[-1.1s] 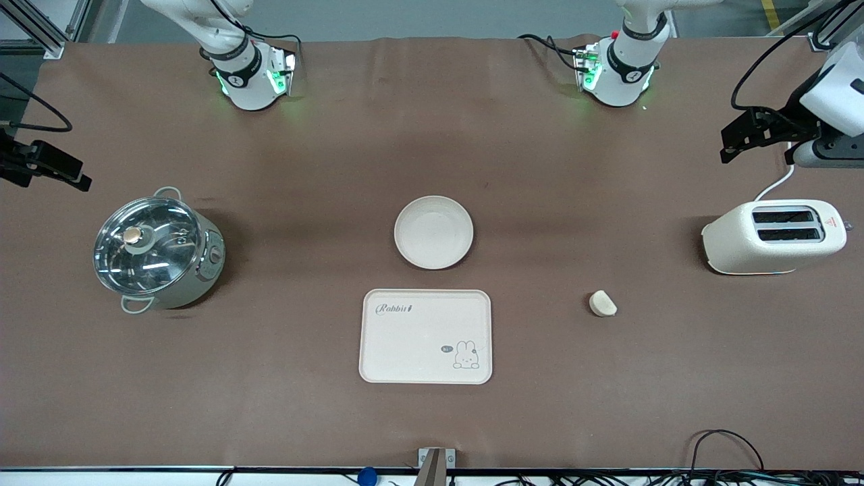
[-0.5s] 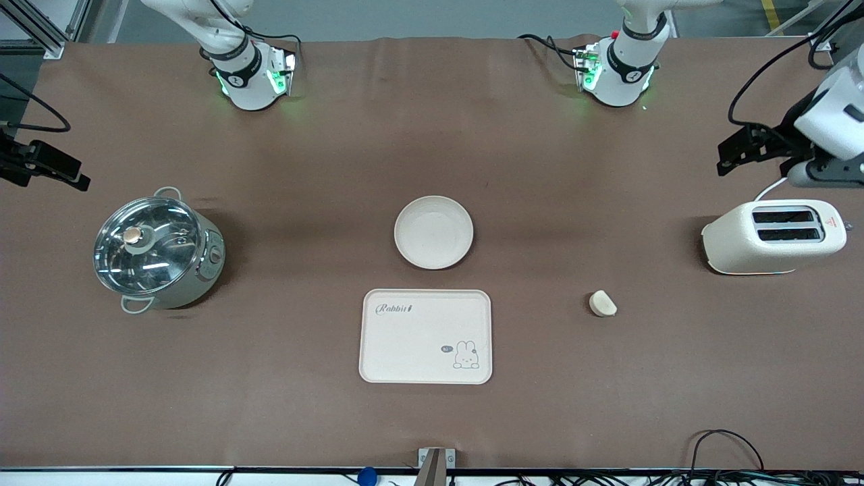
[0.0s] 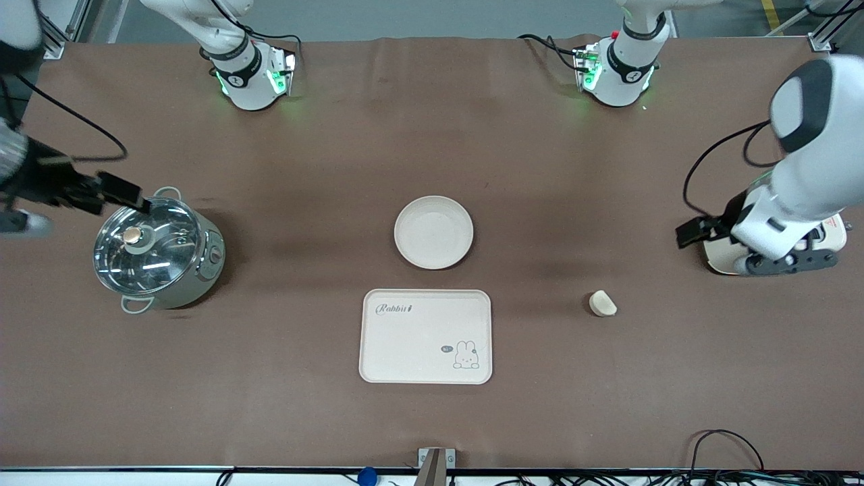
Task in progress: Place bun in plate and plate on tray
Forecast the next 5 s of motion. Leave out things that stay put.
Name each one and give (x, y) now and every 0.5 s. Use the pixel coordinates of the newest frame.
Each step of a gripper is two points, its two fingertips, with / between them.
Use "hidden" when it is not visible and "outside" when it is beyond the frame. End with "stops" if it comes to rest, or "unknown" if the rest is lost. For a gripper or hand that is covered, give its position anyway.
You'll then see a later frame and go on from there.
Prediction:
small pale bun: (602, 302) (602, 302) (602, 302) (595, 301) (564, 289) (516, 269) hidden hidden (443, 236) (448, 236) (449, 281)
round cream plate: (433, 232) (433, 232) (433, 232) (433, 232) (433, 232) (433, 232) (434, 233) (435, 235) (436, 237) (440, 238) (441, 282)
robot's left gripper: (681, 244)/(728, 239) (621, 292)/(655, 276) (597, 311)/(625, 293) (592, 311)/(610, 298) (559, 297)/(569, 291) (469, 251)/(479, 244) (427, 231)/(439, 223) (425, 248)/(451, 229) (498, 287)/(527, 260) (596, 275)/(635, 248) (678, 219)/(731, 204)
robot's right gripper: (105, 211)/(150, 210) (242, 257)/(279, 259) (335, 256)/(368, 258) (377, 226)/(409, 228) (376, 226)/(408, 228) (377, 226)/(408, 228) (378, 228)/(409, 230) (386, 232)/(410, 233) (399, 235)/(401, 235) (402, 234)/(404, 234) (402, 268)/(404, 268)

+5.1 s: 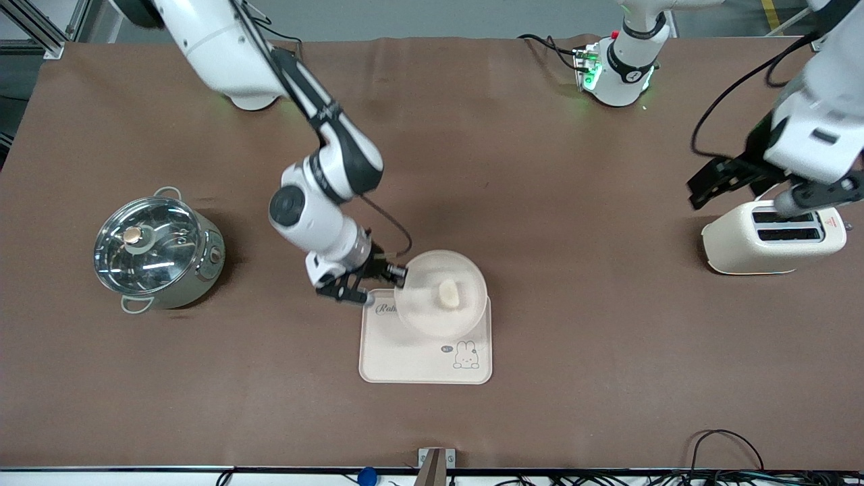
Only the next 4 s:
small pale bun: (448, 293) (431, 340) (433, 331) stops
round cream plate: (441, 294) (425, 342) (427, 333) stops
robot's left gripper: (696, 203)/(752, 191) (710, 158)/(767, 156) (709, 155)/(766, 153) (718, 157)/(774, 153) (725, 158)/(781, 153) stops
robot's right gripper: (399, 287)/(401, 288) (390, 329)/(392, 330) (390, 324)/(392, 325) (381, 323)/(389, 324) (378, 322)/(391, 325) (359, 314)/(379, 319) (287, 314)/(323, 322) (177, 282)/(220, 292) (66, 220)/(116, 229)

